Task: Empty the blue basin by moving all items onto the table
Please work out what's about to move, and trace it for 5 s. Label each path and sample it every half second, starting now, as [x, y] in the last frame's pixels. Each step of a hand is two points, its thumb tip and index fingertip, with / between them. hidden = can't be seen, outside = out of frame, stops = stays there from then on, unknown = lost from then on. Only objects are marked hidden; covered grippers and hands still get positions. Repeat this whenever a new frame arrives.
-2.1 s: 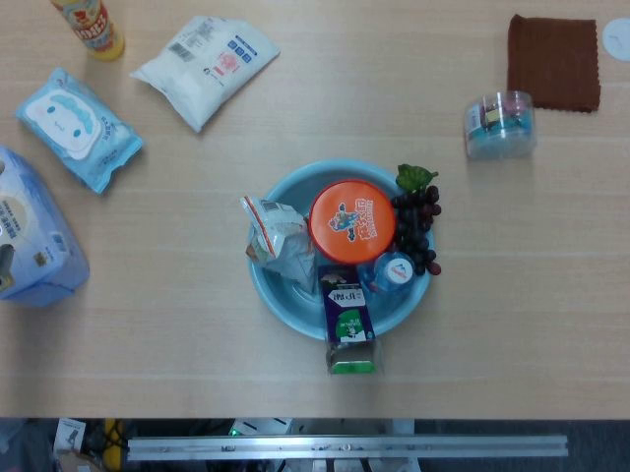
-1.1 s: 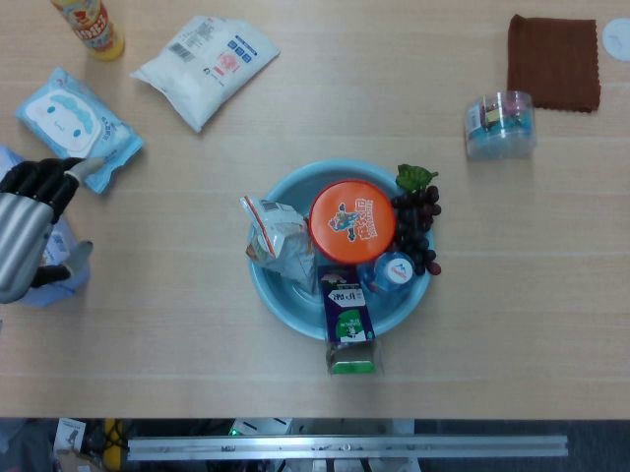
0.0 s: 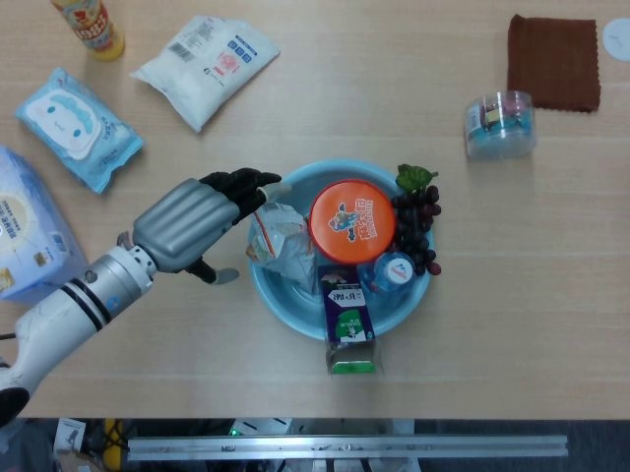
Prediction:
pale snack bag: [281, 241] [281, 242] [283, 248] [277, 237] [264, 213] [192, 160] [119, 158] [136, 183] [190, 206] stops
left robot hand: [237, 273]/[290, 187] [253, 271]/[304, 200] [263, 269]/[301, 220] [257, 252]/[282, 214] [242, 226]/[258, 191] [174, 176]/[181, 140] [104, 177]/[107, 125] [102, 194]/[113, 90] [105, 212]/[116, 109] [100, 223]/[110, 120] [95, 228]/[105, 124]
right robot hand: outside outside outside outside outside outside outside outside [548, 216]/[527, 162] [466, 218]/[434, 172] [427, 226]/[392, 182]

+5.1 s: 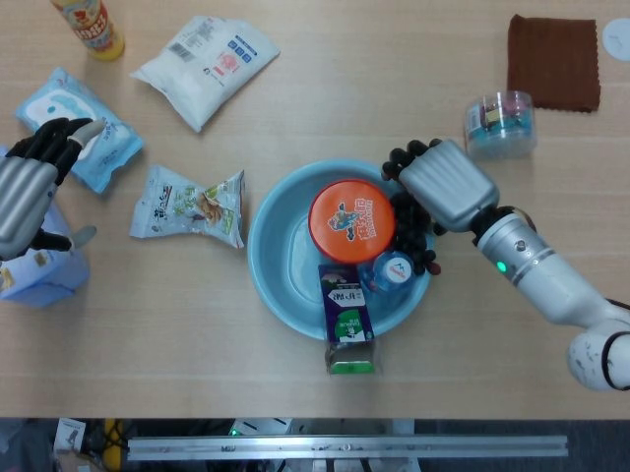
bunch of dark grapes: [416, 220] [412, 220] [406, 221] [407, 221] [408, 220] [408, 220] [406, 218] [417, 185] [469, 129] [545, 124] [587, 151]
right robot hand: [421, 228]/[386, 184] [417, 224]/[393, 192] [415, 222]/[395, 196] [422, 221]/[401, 197] [429, 219]/[407, 198] [425, 219]/[405, 199] [420, 215]/[401, 197] [436, 187]/[419, 171] [494, 136]/[484, 119] [570, 132]/[564, 111] [604, 160]/[594, 118]

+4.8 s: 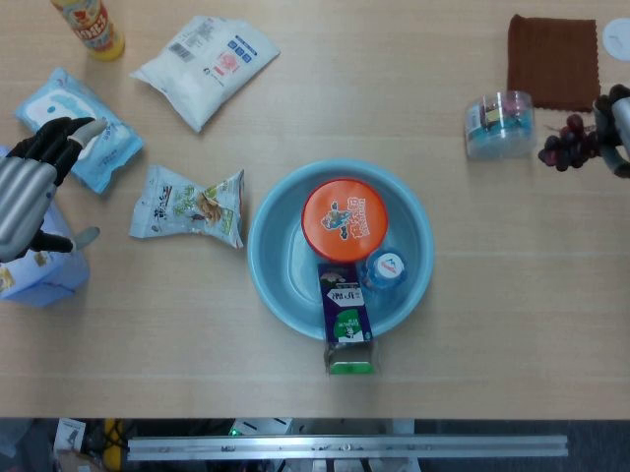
bunch of dark grapes: [579, 144] [599, 163] [597, 160] stops
small water bottle: [384, 269] [384, 269] [384, 269] [384, 269] [384, 269] [387, 272] [387, 273] [393, 247] [443, 201] [529, 181] [580, 202]
left robot hand: [98, 229]/[106, 122] [97, 230]/[105, 123] [96, 232]/[102, 124] [92, 233]/[97, 125] [90, 234]/[93, 126] [87, 234]/[91, 126] [85, 234]/[88, 125] [87, 232]/[91, 122] [96, 230]/[101, 121] [106, 230]/[114, 121] [109, 230]/[117, 121]
right robot hand: [604, 152]/[600, 133] [603, 172]/[585, 96] [533, 210]/[497, 130] [447, 268]/[395, 204] [414, 291]/[365, 245] [409, 288]/[369, 254] [402, 290]/[366, 258] [413, 263]/[380, 225] [463, 219]/[439, 174] [546, 199]/[532, 151] [596, 217]/[585, 171]

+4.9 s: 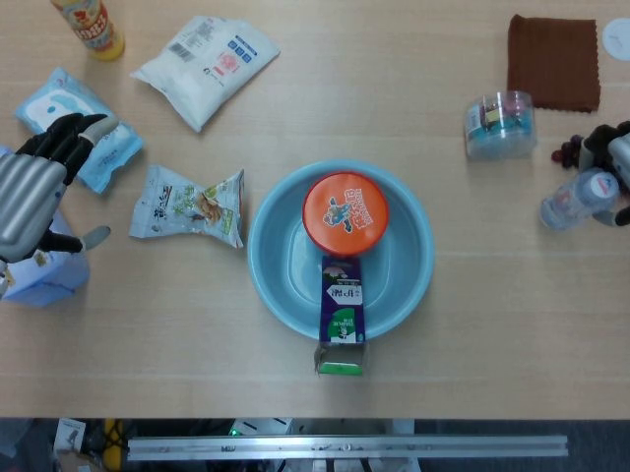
small water bottle: [579, 199] [587, 213] stops
orange lidded tub: [345, 214] [345, 214] [345, 214] [345, 214] [345, 214] [345, 214] [345, 214] [343, 214] [334, 220] [335, 222] [334, 214]
left robot hand: [109, 229]/[117, 120] [106, 232]/[115, 125] [108, 232]/[116, 124] [106, 231]/[115, 123] [101, 230]/[107, 121] [86, 229]/[87, 117] [76, 226]/[75, 114] stops
right robot hand: [594, 214]/[583, 169] [604, 225]/[594, 180] [607, 217]/[586, 160] [591, 217]/[556, 148] [508, 236]/[455, 160] [411, 255]/[337, 180] [375, 252]/[300, 184] [369, 246]/[294, 179] [358, 252]/[297, 198] [360, 254]/[298, 197] [362, 244]/[285, 181]

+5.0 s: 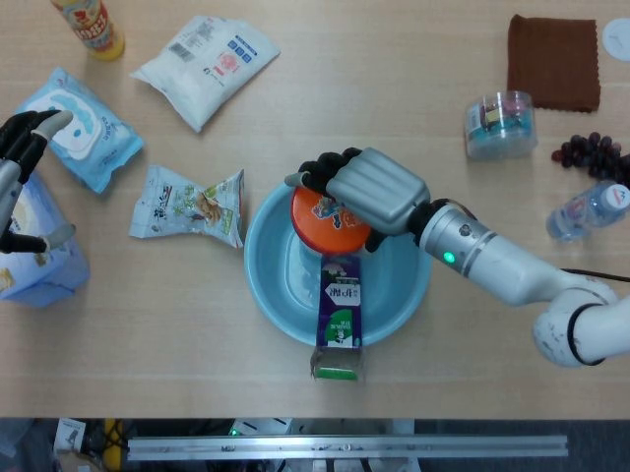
orange lidded tub: [334, 214] [372, 167] [459, 144] [471, 168] [470, 178] [474, 185] [477, 185] [456, 169] stops
purple toothpaste box: [339, 316] [338, 298] stops
left robot hand: [74, 226]/[72, 114] [82, 225]/[81, 112] [89, 225]/[91, 113] [92, 227]/[94, 116] [91, 228]/[94, 118] [92, 229]/[94, 119] [93, 230]/[97, 120] [95, 231]/[99, 121] [94, 229]/[98, 119] [84, 230]/[85, 117] [77, 231]/[75, 117]
right robot hand: [362, 244]/[285, 181] [392, 209]/[322, 124] [468, 186]/[416, 94] [482, 204]/[434, 123] [485, 213]/[430, 129] [490, 220]/[432, 135] [498, 221]/[443, 137] [496, 223]/[438, 138] [442, 243]/[375, 164] [387, 289]/[313, 243] [376, 305]/[298, 264]

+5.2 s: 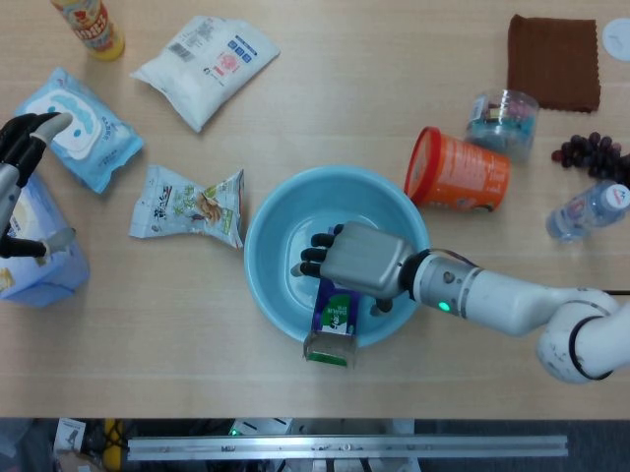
purple toothpaste box: [338, 296] [338, 296] [336, 296] [326, 292] [339, 265] [402, 233] [479, 248] [509, 250] [466, 263] [462, 297] [462, 297]
left robot hand: [75, 231]/[71, 117] [70, 230]/[65, 116] [66, 231]/[61, 116] [66, 231]/[61, 115] [73, 228]/[71, 112] [80, 224]/[79, 108] [89, 223]/[90, 109] [94, 224]/[96, 112] [93, 223]/[94, 111] [89, 219]/[89, 107] [83, 215]/[80, 101]
right robot hand: [372, 312]/[292, 272] [361, 309]/[286, 274] [355, 309]/[301, 285] [349, 306]/[299, 282] [361, 280]/[310, 254] [422, 253]/[373, 215] [501, 267]/[452, 223] [523, 277]/[477, 234] [508, 249]/[448, 185] [533, 216]/[489, 154] [570, 182]/[544, 129]

